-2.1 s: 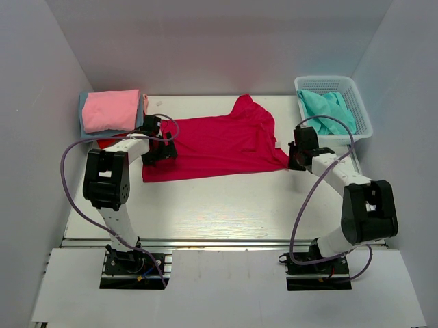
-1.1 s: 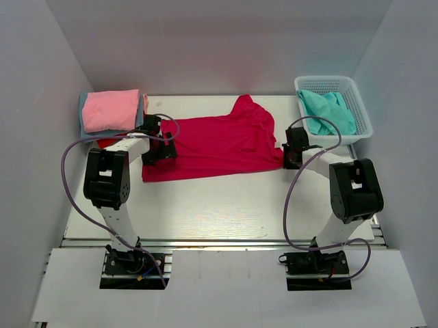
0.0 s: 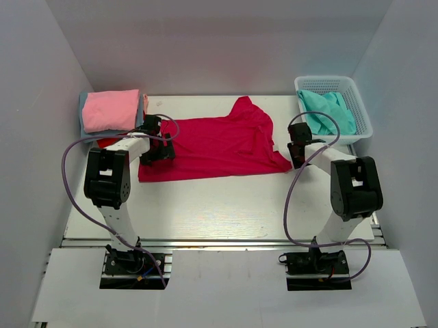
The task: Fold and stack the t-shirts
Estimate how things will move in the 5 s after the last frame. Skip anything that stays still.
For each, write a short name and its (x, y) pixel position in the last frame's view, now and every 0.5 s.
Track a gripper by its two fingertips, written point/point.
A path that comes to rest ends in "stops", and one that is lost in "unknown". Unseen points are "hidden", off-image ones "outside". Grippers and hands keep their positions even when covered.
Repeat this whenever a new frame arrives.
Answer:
crimson t-shirt: (217, 146) (217, 146) (217, 146) (217, 146) (217, 146) (220, 153) (227, 168) stops
robot's left gripper: (151, 164)/(170, 160) (151, 165)/(170, 160) (151, 165)/(170, 160) (151, 165)/(170, 160) (153, 165)/(172, 161) (157, 172)/(176, 167) (160, 176)/(179, 169) (152, 167)/(172, 160) (150, 168)/(171, 162) stops
robot's right gripper: (302, 165)/(310, 163) (256, 153)/(272, 149) (259, 156)/(275, 157) (273, 152)/(292, 153) (251, 143)/(267, 143) (259, 165)/(275, 171) (263, 180)/(280, 182) (250, 179)/(266, 180) (237, 160)/(251, 161) (248, 155)/(264, 155) (253, 179)/(270, 180)

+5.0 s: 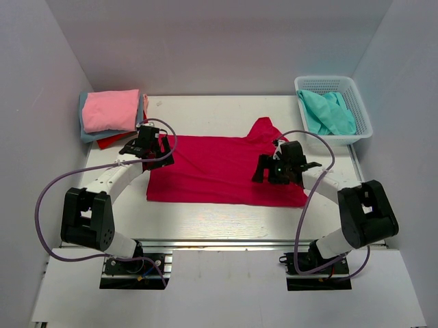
robot's left gripper: (148, 167)/(169, 161) (148, 167)/(169, 162) (147, 167)/(168, 162) (148, 146)/(168, 140) (148, 141)/(165, 135) (162, 132)/(162, 132) (161, 138)/(161, 138) (157, 142)/(157, 142) (152, 151)/(152, 151) (150, 160)/(150, 160) (135, 173)/(152, 161)
robot's right gripper: (253, 179)/(270, 180) (244, 171)/(259, 173) (236, 151)/(250, 152) (251, 121)/(269, 123) (257, 118)/(275, 120) (263, 119)/(265, 119) (266, 124)/(266, 124) (279, 134)/(279, 134) (287, 150)/(287, 150) (286, 174)/(286, 174) (280, 169)/(300, 173)

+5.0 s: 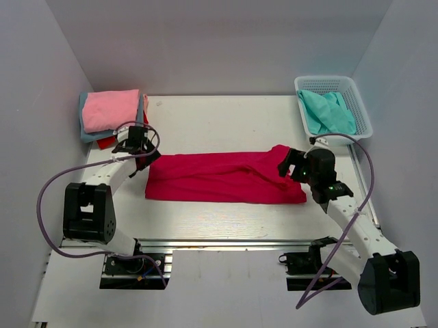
crimson t-shirt: (225, 177) (225, 177) (221, 168) (220, 172) (220, 172) (224, 168) (234, 156) (238, 151) stops
robot's left gripper: (136, 171)/(153, 158) (166, 161)/(182, 152) (172, 188)/(190, 181) (187, 218)/(205, 212) (186, 175)/(206, 176) (174, 168)/(195, 167) (176, 173)/(197, 173) (189, 194)/(207, 195) (198, 202)/(212, 204) (210, 203)/(210, 203) (208, 205)/(208, 205)
robot's right gripper: (279, 166)/(298, 170) (262, 171)/(277, 178) (247, 129)/(260, 139) (231, 116)/(242, 124) (234, 119)/(250, 121) (232, 158)/(249, 158) (240, 131)/(256, 134) (242, 152)/(259, 152) (247, 208)/(263, 210) (248, 210)/(251, 211) (248, 210)/(248, 210)

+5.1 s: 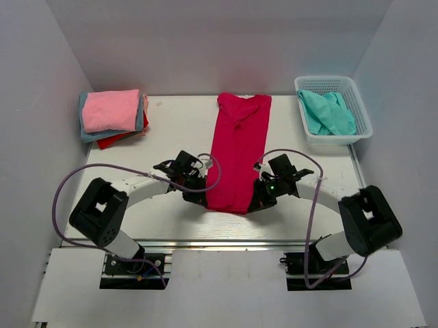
crimson t-shirt: (237, 153) (239, 146) (240, 134) (240, 130) (240, 130) (240, 130) (240, 130) (241, 125) stops
robot's left gripper: (207, 205)/(207, 205) (216, 169)/(216, 169) (222, 126)/(222, 126) (222, 119)/(222, 119) (222, 119)/(223, 119) (211, 114)/(228, 117) (203, 123)/(221, 126) (185, 157)/(204, 160) (186, 158)/(205, 161) (191, 151)/(210, 154) (201, 131)/(219, 134)
robot's right gripper: (248, 210)/(248, 210) (248, 181)/(248, 181) (253, 139)/(253, 139) (257, 127)/(257, 127) (259, 126)/(259, 126) (254, 119)/(268, 123) (241, 125)/(256, 127) (225, 128)/(238, 129) (230, 111)/(243, 111) (233, 112)/(246, 111) (254, 86)/(272, 88)

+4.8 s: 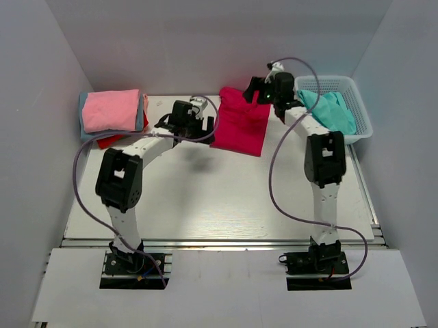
crimson t-shirt: (241, 122) (241, 122) (241, 122) (239, 124) (235, 130) (232, 140) (228, 159) (227, 169) (226, 166) (226, 160) (226, 158)
robot's left gripper: (196, 136)/(214, 139) (207, 139)/(218, 141) (210, 143)/(215, 144) (213, 147)/(213, 147) (210, 158)/(210, 158) (210, 163)/(210, 163) (208, 180)/(208, 180) (207, 174)/(207, 174) (204, 149)/(204, 149) (199, 143)/(199, 143) (187, 141)/(204, 139)
robot's right gripper: (244, 94)/(259, 94) (257, 122)/(273, 126) (252, 140)/(267, 146) (251, 149)/(257, 152) (254, 158)/(261, 162) (254, 166)/(254, 166) (254, 175)/(254, 175) (255, 169)/(255, 169) (251, 146)/(251, 146) (248, 137)/(248, 137) (243, 132)/(248, 135)

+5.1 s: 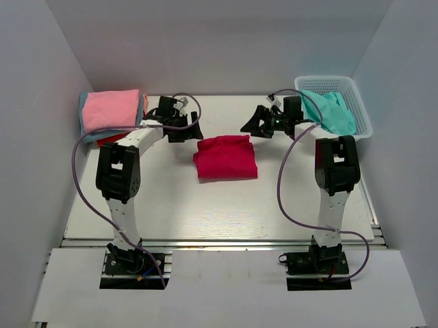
crimson t-shirt: (226, 158) (226, 158) (226, 162) (224, 161) (227, 161) (230, 161) (233, 161) (235, 161) (216, 143) (179, 117) (144, 100)
robot's left gripper: (185, 141)/(203, 138) (193, 131)/(210, 130) (212, 169)/(222, 170) (207, 155)/(220, 158) (194, 157)/(212, 155) (200, 163)/(216, 160) (208, 162)/(218, 162) (217, 158)/(217, 158) (204, 134)/(204, 134) (173, 102)/(173, 103) (130, 79)/(131, 80)
robot's right gripper: (241, 130)/(250, 134) (239, 121)/(249, 123) (238, 158)/(246, 167) (240, 154)/(250, 161) (255, 160)/(269, 163) (256, 162)/(272, 165) (258, 162)/(274, 166) (263, 165)/(280, 169) (271, 165)/(289, 170) (274, 167)/(292, 171) (272, 161)/(290, 165)

